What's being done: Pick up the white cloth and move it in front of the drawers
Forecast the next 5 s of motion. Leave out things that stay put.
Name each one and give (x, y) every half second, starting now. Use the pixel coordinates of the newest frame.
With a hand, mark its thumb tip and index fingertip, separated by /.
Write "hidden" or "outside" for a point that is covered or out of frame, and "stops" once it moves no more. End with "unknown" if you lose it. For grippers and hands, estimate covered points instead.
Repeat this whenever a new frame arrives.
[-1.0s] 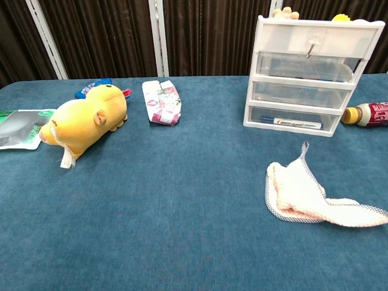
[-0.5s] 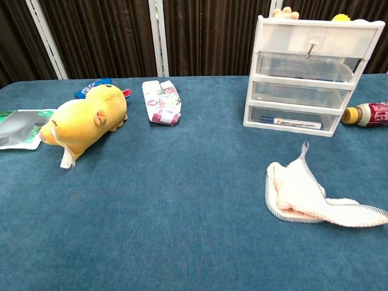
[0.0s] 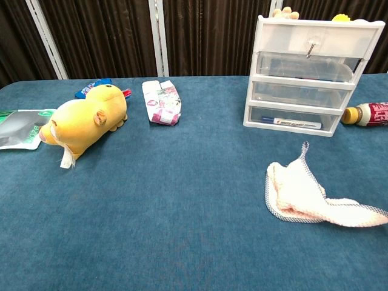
white cloth with checkered trim: (310, 196) (310, 196) (310, 196) (311, 196) (315, 192) (331, 139) (343, 85) (320, 73) (310, 67) (316, 73) (319, 73)
five-fingered robot hand: outside (348, 210)/(320, 146) (320, 222)/(301, 172) (305, 224)/(294, 185) (304, 200)/(312, 179) (317, 137)/(336, 121) (330, 79)/(352, 62) (304, 66)/(326, 50) (295, 60)/(316, 47) (301, 66)/(323, 53) (303, 67)/(326, 55)

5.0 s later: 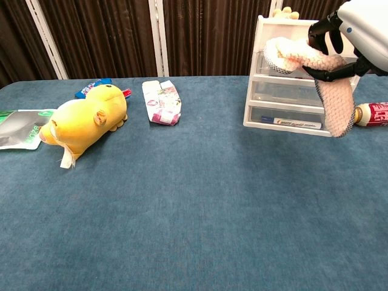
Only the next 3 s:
white cloth with checkered trim: (319, 73) (314, 82) (316, 73) (317, 68) (315, 68) (309, 82) (291, 115)
five-fingered robot hand: (303, 67)/(326, 55) (299, 75)/(321, 64) (301, 65)/(324, 54) (302, 60)/(325, 48) (300, 59)/(323, 48) (294, 73)/(315, 60) (300, 107)/(299, 60)

